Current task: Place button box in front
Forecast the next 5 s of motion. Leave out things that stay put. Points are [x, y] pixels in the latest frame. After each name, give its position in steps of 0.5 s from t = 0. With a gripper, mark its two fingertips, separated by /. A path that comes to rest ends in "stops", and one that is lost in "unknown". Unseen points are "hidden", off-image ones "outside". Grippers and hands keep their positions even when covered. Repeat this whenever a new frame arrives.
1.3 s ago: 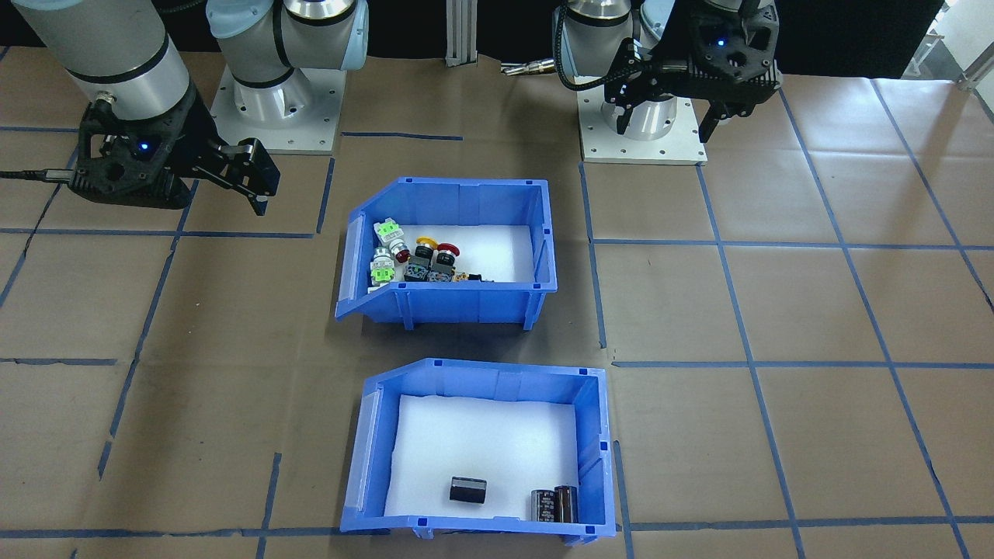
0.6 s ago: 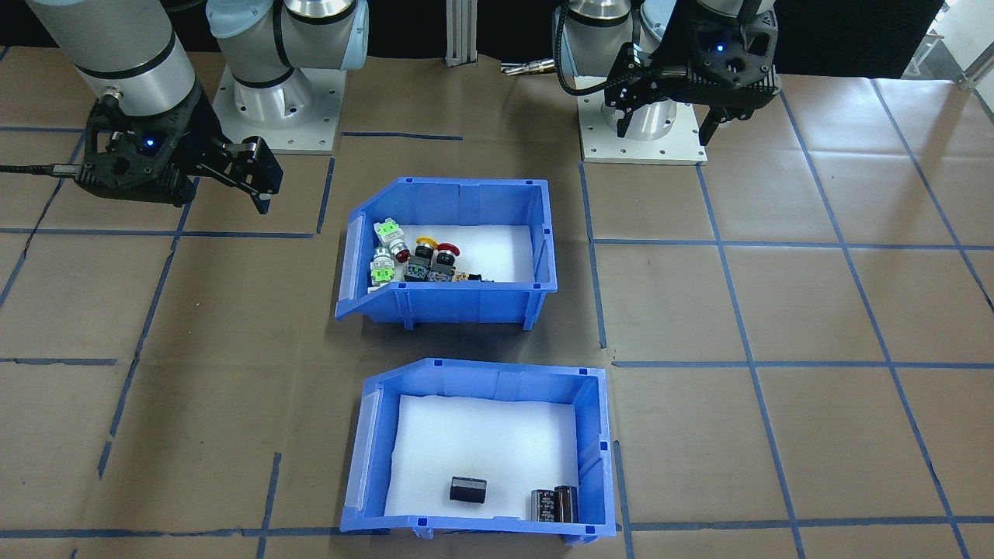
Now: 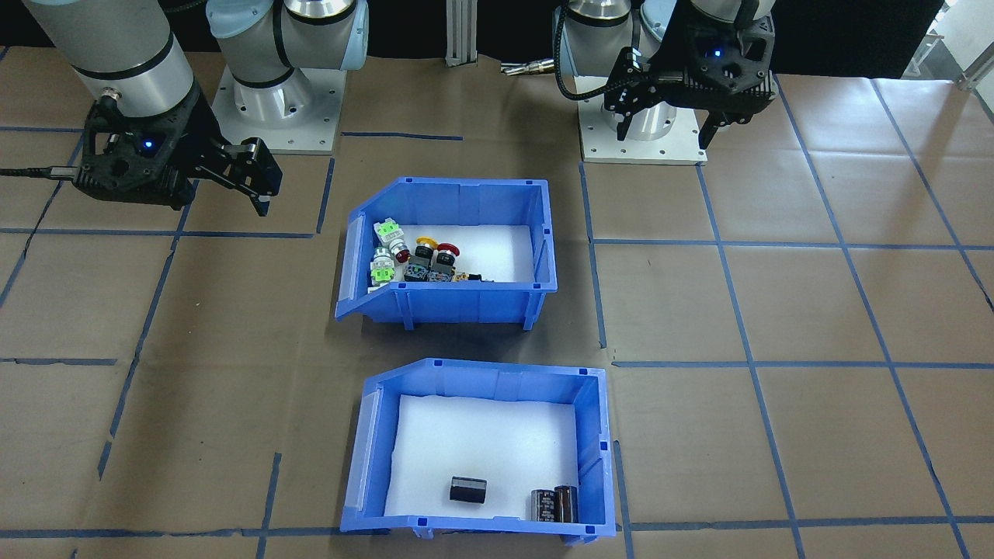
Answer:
blue bin with black capacitors: [480, 449] [480, 449] [480, 449] [480, 449] [480, 449] [480, 449] [480, 449] [480, 449] [449, 453] [363, 466] [278, 478]
robot's left gripper: [700, 143]/[624, 135] [687, 133]/[620, 146] [665, 133]/[621, 171] [618, 138]/[604, 186] [552, 134]/[546, 183] [508, 146]/[505, 192] [485, 166]/[484, 209] [473, 167]/[469, 210] [472, 172]/[466, 212] [461, 202]/[460, 209] [461, 206]/[461, 206]
robot's right gripper: [263, 210]/[184, 204] [260, 231]/[179, 226] [273, 264]/[187, 282] [336, 309]/[264, 357] [429, 323]/[390, 388] [499, 321]/[492, 386] [517, 349]/[516, 411] [511, 371]/[510, 394] [513, 387]/[513, 389] [496, 391]/[496, 393] [366, 401]/[366, 403]

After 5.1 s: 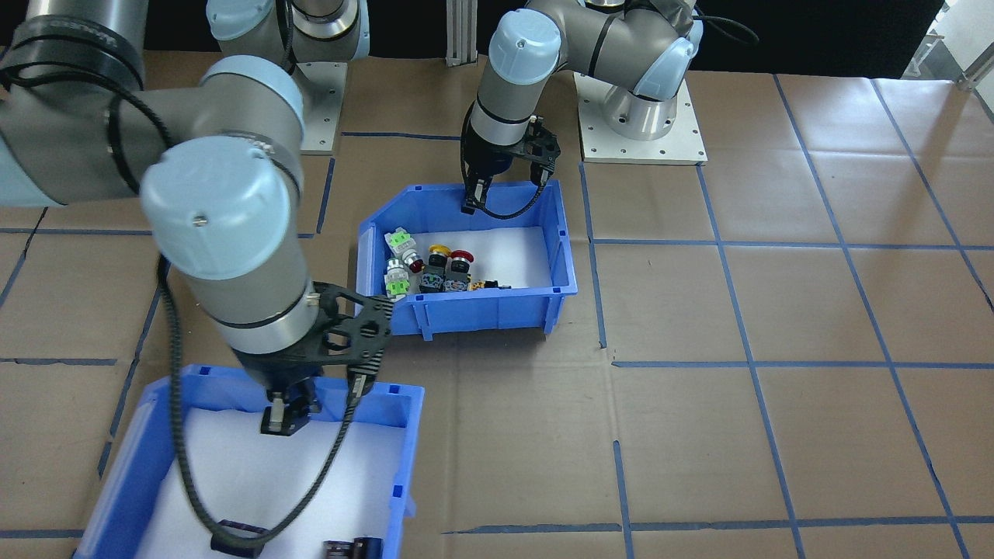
blue bin with push buttons: [464, 259] [480, 310] [496, 360] [509, 410] [479, 464] [449, 517] stops
blue bin with black capacitors: [255, 481] [192, 416] [130, 350] [72, 288] [78, 281] [84, 273] [133, 264] [182, 255] [231, 247] [292, 249] [353, 252]
robot's left gripper: [467, 208]/[467, 208] [484, 210]/[484, 210] [516, 256]/[516, 256] [513, 343]/[513, 343] [477, 416]/[477, 419] [457, 396]/[446, 461] [470, 374]/[455, 441] [592, 320]/[560, 379] [688, 247]/[623, 281] [748, 206]/[661, 212] [800, 201]/[711, 201]
robot's right gripper: [317, 404]/[316, 406] [164, 380]/[163, 381] [87, 291]/[86, 292] [92, 221]/[92, 222] [105, 209]/[105, 211] [106, 208]/[106, 210] [114, 205]/[113, 207] [171, 198]/[170, 200] [268, 191]/[267, 193] [338, 193]/[337, 195] [380, 199]/[380, 201]

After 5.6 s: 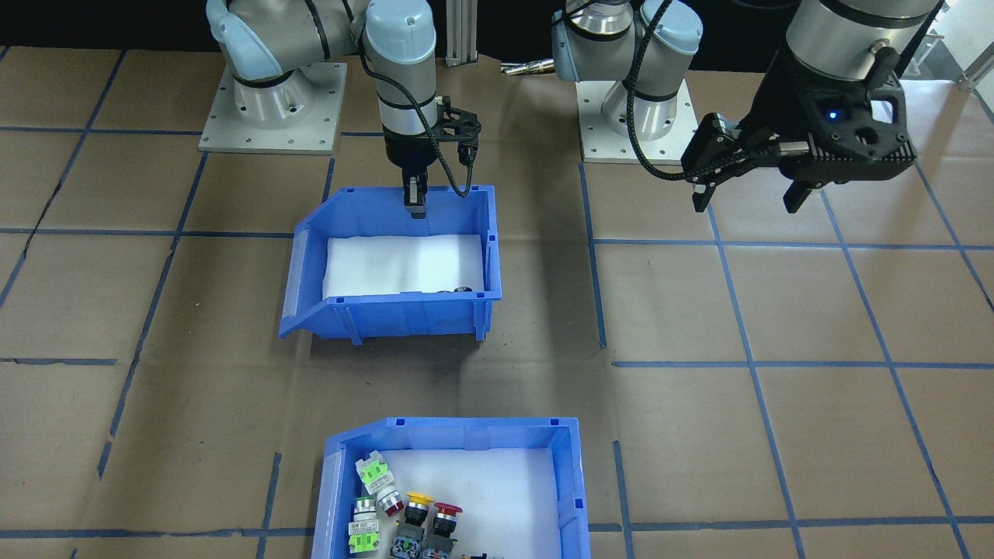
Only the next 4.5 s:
robot's left gripper: [788, 206]/[703, 205] [784, 204]/[699, 203] [779, 202]/[694, 200] [767, 197]/[685, 195] [764, 195]/[683, 193] [765, 194]/[683, 192] [768, 190]/[685, 188] [765, 176]/[683, 175] [753, 163]/[674, 161] [751, 163]/[672, 161]
robot's right gripper: [418, 213]/[418, 214] [423, 217]/[423, 219] [427, 215]/[427, 218] [434, 189]/[429, 228] [434, 189]/[428, 228] [396, 182]/[375, 224] [325, 194]/[262, 228] [290, 222]/[212, 233] [279, 222]/[204, 220] [267, 221]/[190, 214]

